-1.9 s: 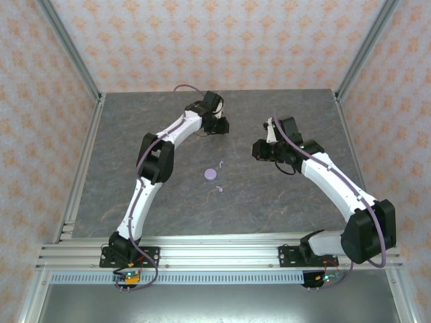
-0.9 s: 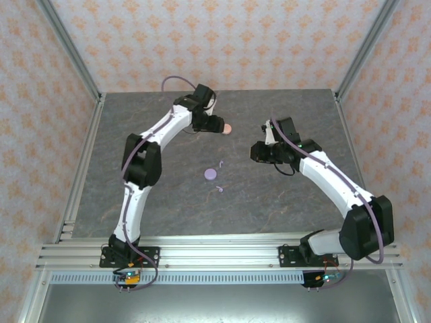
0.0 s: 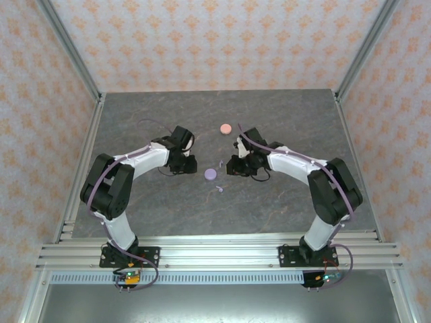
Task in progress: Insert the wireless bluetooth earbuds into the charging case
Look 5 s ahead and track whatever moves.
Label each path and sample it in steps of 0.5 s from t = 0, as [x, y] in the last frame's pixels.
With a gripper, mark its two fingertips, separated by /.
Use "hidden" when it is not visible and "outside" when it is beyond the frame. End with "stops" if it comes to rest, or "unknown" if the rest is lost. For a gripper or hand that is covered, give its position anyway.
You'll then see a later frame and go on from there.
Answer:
robot's left gripper: [190, 170]/[194, 170] [197, 173]/[199, 172] [198, 175]/[200, 175] [200, 178]/[202, 178] [200, 178]/[203, 178] [192, 169]/[199, 168] [198, 170]/[206, 168] [199, 173]/[207, 171] [201, 175]/[209, 173] [205, 175]/[211, 173] [206, 176]/[212, 173]
robot's right gripper: [228, 172]/[232, 173] [220, 175]/[223, 175] [217, 177]/[219, 177] [218, 176]/[219, 176] [221, 175]/[222, 175] [221, 170]/[224, 170] [214, 169]/[218, 170] [214, 171]/[218, 172] stops

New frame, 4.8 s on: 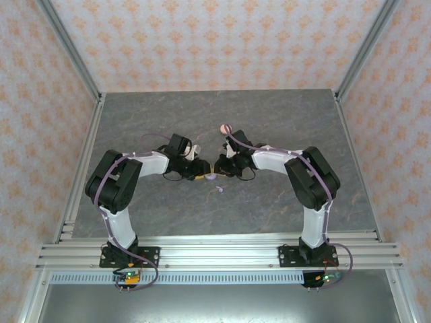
purple charging case: [211, 174] [211, 174] [212, 173] [212, 173] [212, 167] [214, 161] [216, 155] [218, 150] [218, 148] stops
robot's left gripper: [206, 175]/[211, 173] [207, 175]/[212, 172] [209, 174]/[213, 172] [210, 173]/[212, 172] [209, 167]/[212, 166] [211, 160]/[215, 158] [213, 156]/[216, 154] [215, 149]/[218, 148] [216, 148]/[219, 146] stops
robot's right gripper: [215, 172]/[217, 173] [215, 172]/[218, 173] [216, 172]/[218, 172] [220, 172]/[223, 173] [225, 163]/[228, 165] [221, 155]/[226, 159] [220, 149]/[224, 154] [220, 146]/[223, 150] [220, 142]/[222, 147] stops

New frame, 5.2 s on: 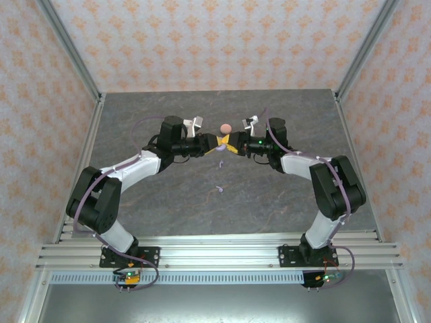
purple charging case: [220, 145] [220, 145] [222, 139] [223, 133] [224, 129] [224, 128] [225, 128] [226, 128] [226, 130] stops
robot's left gripper: [218, 146]/[222, 143] [219, 146]/[222, 144] [221, 144]/[223, 142] [222, 133]/[224, 132] [223, 130]/[225, 129] [222, 130]/[225, 128] [221, 130]/[226, 127] [223, 130]/[228, 128] [225, 131]/[227, 130] [224, 133]/[226, 133] [224, 135]/[226, 134]
robot's right gripper: [222, 141]/[223, 144] [223, 142]/[224, 144] [223, 139]/[225, 142] [225, 129]/[226, 132] [226, 126]/[227, 128] [226, 126]/[227, 127] [226, 125]/[227, 127] [227, 125]/[228, 127] [227, 126]/[229, 129] stops

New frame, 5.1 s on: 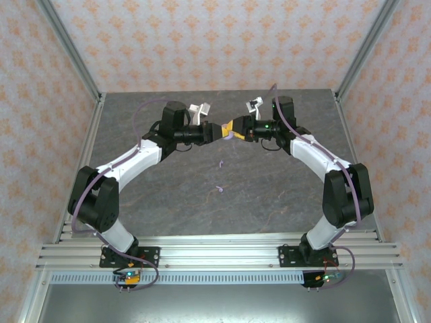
purple charging case: [227, 132] [227, 129] [226, 128] [226, 129] [226, 132] [227, 136] [229, 140] stops
robot's left gripper: [225, 134]/[227, 133] [225, 132]/[227, 130] [226, 133]/[230, 131] [227, 134]/[229, 133] [225, 137]/[227, 137] [229, 143]/[231, 145] stops
robot's right gripper: [226, 128]/[229, 131] [227, 125]/[229, 127] [227, 124]/[228, 125] [227, 125]/[229, 128] [233, 133]/[239, 134] [237, 138]/[243, 135] [237, 144]/[242, 140] [235, 144]/[241, 141] [236, 139]/[243, 137] [238, 135]/[247, 133] [248, 130]/[259, 128]

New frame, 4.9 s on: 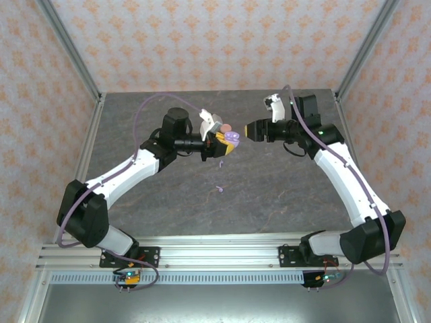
purple charging case: [232, 140] [226, 143] [223, 147] stops
robot's left gripper: [232, 143]/[233, 146] [225, 145]/[227, 148] [223, 150]/[225, 154] stops
robot's right gripper: [246, 130]/[256, 128] [244, 147]/[253, 148] [228, 160]/[235, 162] [220, 156]/[226, 158] [222, 160]/[228, 162] [229, 162]/[236, 162] [222, 160]/[228, 161] [217, 159]/[223, 160] stops

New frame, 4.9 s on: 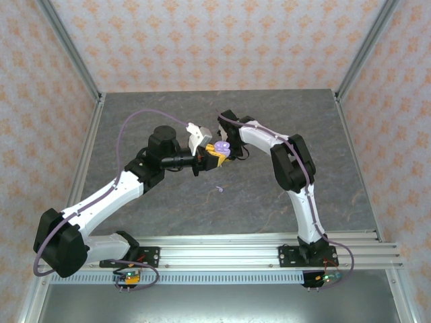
purple earbud: [221, 164] [229, 164] [232, 164] [232, 164] [232, 165] [233, 164] [237, 163] [239, 156] [237, 146] [234, 142] [231, 137]
robot's left gripper: [223, 153]/[224, 156] [222, 153]/[224, 156] [222, 153]/[224, 156] [222, 153]/[224, 157] [222, 154]/[224, 157] [222, 153]/[224, 156] [223, 150]/[226, 153] [221, 151]/[223, 153] [218, 153]/[221, 155] [226, 156]/[229, 157] [231, 149]/[233, 151]
robot's right gripper: [219, 161]/[223, 161] [228, 161]/[231, 161] [229, 162]/[234, 162] [229, 163]/[235, 162] [231, 163]/[235, 162] [232, 162]/[235, 162] [236, 161]/[239, 163] [238, 152]/[240, 153] [236, 139]/[238, 140] [235, 129]/[237, 131] [231, 130]/[233, 131]

